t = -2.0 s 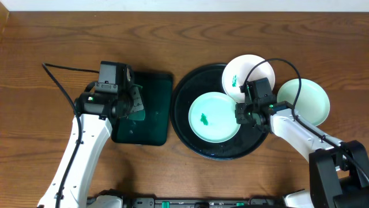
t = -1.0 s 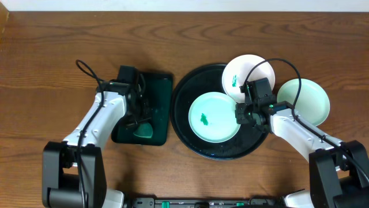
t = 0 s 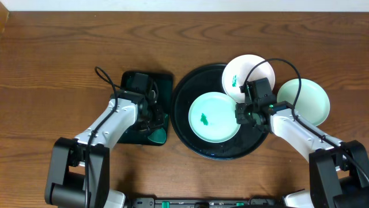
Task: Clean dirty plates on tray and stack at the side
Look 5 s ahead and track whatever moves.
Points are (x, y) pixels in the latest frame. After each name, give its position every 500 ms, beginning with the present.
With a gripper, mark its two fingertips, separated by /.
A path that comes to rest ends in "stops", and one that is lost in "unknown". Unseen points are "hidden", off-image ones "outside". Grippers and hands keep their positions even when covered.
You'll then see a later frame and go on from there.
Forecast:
green sponge: (156, 128) (156, 128) (151, 123) (145, 118) (142, 116) (142, 115) (141, 109) (137, 94) (140, 95) (146, 95) (178, 94)
mint green plate: (214, 117) (214, 117) (213, 118) (212, 118) (210, 117) (210, 116) (211, 115) (210, 116) (206, 118) stops
robot's left gripper: (158, 126)/(160, 126) (159, 126)/(160, 125) (147, 114)/(148, 114) (143, 114)/(144, 113) (142, 114)/(143, 113) (142, 114)/(143, 113) (141, 108)/(142, 108) (134, 93)/(136, 92) (138, 92)/(140, 92) (138, 91)/(140, 91) (172, 87)/(174, 87)
robot's right gripper: (238, 113)/(244, 112) (238, 113)/(244, 112) (240, 114)/(240, 114) (234, 115)/(237, 115) (234, 112)/(234, 112) (236, 112)/(236, 112) (236, 113)/(236, 113) (235, 114)/(235, 114) (231, 115)/(231, 115) stops

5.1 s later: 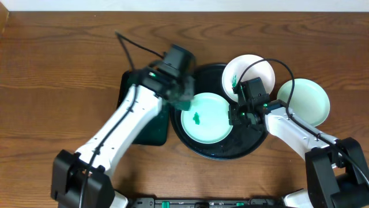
green sponge: (184, 94) (198, 109) (197, 113) (197, 115) (197, 115) (197, 115) (199, 114) (203, 112) (201, 112) (198, 113) (197, 114)
robot's left gripper: (183, 90)/(184, 90) (196, 105)/(198, 105) (194, 111)/(196, 111) (194, 113)/(196, 113) (194, 113)/(196, 113) (195, 113)/(196, 113) (197, 114)/(198, 113) (203, 111)/(205, 111) (197, 99)/(199, 99) (193, 111)/(194, 111) (198, 112)/(199, 112)

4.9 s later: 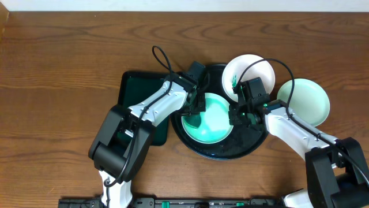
green sponge: (195, 114) (208, 117) (214, 115) (202, 115) (197, 116) (196, 116) (196, 115) (197, 112) (198, 110) (198, 112) (200, 116)
robot's left gripper: (196, 112)/(198, 112) (212, 117)/(213, 117) (216, 113)/(217, 113) (198, 112)/(199, 112) (197, 113)/(198, 113) (196, 113)/(197, 113) (196, 112)/(197, 112) (197, 110)/(198, 110) (196, 106)/(198, 106) (197, 109)/(199, 109) (199, 114)/(200, 114)

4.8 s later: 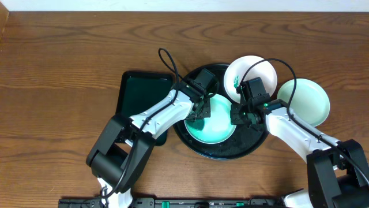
green sponge: (199, 116) (200, 116) (210, 117) (217, 116) (214, 116) (209, 117) (205, 118) (213, 119) (214, 118) (203, 116) (203, 117)
robot's left gripper: (197, 113)/(199, 113) (201, 115)/(203, 115) (215, 117)/(217, 117) (224, 117)/(225, 117) (201, 112)/(202, 112) (200, 115)/(202, 115) (204, 115)/(206, 115) (222, 119)/(223, 119) (221, 109)/(222, 109) (200, 113)/(202, 112) (203, 115)/(205, 115)

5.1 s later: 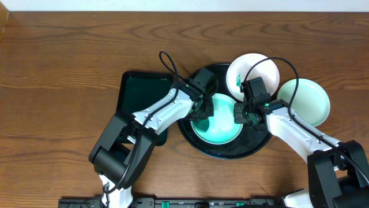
green sponge: (204, 117) (215, 123) (180, 113) (149, 106) (136, 111) (129, 115) (129, 119) (129, 120) (129, 123) stops
robot's left gripper: (205, 115)/(206, 115) (219, 122)/(220, 122) (200, 110)/(202, 110) (138, 103)/(140, 102) (125, 106)/(127, 105) (127, 116)/(129, 115) (127, 116)/(129, 116) (127, 117)/(129, 117) (127, 122)/(130, 122) (122, 112)/(131, 110) (97, 106)/(110, 99)

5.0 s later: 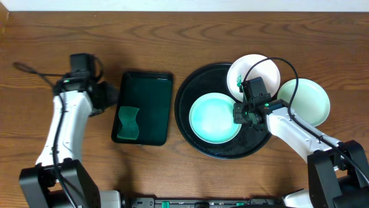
robot's left gripper: (97, 106)/(110, 99) (81, 116)/(99, 101) stops

